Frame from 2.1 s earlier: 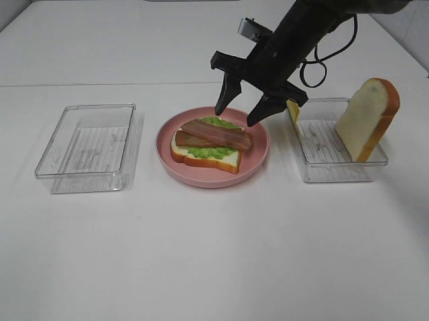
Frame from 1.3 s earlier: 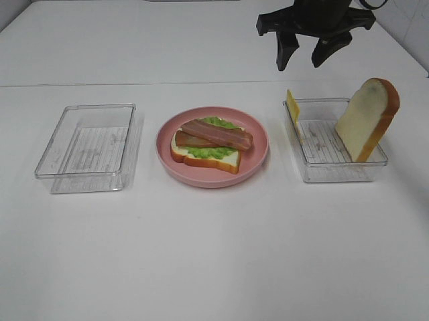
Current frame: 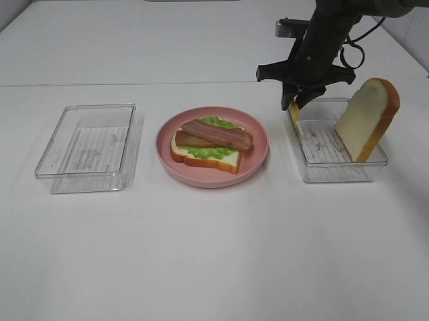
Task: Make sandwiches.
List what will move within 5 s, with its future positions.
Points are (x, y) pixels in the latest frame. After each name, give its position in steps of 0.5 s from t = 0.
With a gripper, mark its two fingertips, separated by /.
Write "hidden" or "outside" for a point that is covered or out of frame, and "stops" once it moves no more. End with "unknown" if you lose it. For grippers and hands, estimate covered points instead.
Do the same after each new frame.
yellow cheese slice: (295, 116) (295, 105) (275, 85) (214, 85) (182, 99) (190, 110) (197, 120) (204, 129) (207, 132) stops
black robot gripper: (285, 109)/(298, 108) (291, 95)/(299, 93) (273, 74)/(279, 71) (212, 75)/(218, 71) (181, 89)/(188, 85) (190, 97)/(198, 94) (199, 106)/(207, 103) (207, 106)/(232, 107) (243, 81)/(284, 82) (313, 53)/(361, 53) (366, 64)/(415, 64)

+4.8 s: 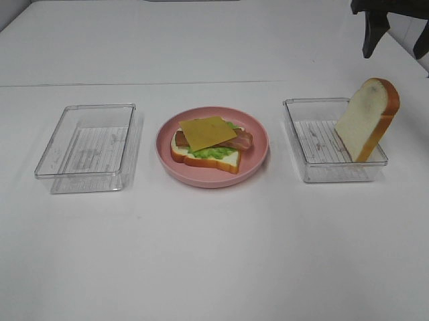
plain white bread slice: (367, 120) (367, 120) (367, 120) (365, 119) (363, 110) (290, 63) (218, 99) (196, 109) (196, 119) (200, 125) (202, 130)
black robot gripper: (367, 57)/(417, 58) (364, 75)/(412, 74) (357, 100)/(402, 98) (375, 98)/(387, 94) (373, 88)/(385, 85) (310, 38)/(322, 40) (239, 83)/(249, 89) (217, 98)/(226, 106) (214, 107)/(228, 120) (210, 109)/(237, 131) (230, 120)/(268, 136)

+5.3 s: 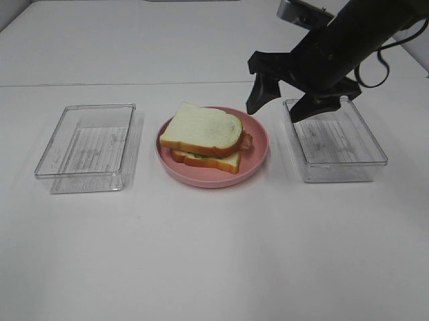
black robot gripper: (250, 113)/(294, 121) (329, 112)/(382, 106) outside outside outside outside outside outside outside outside outside

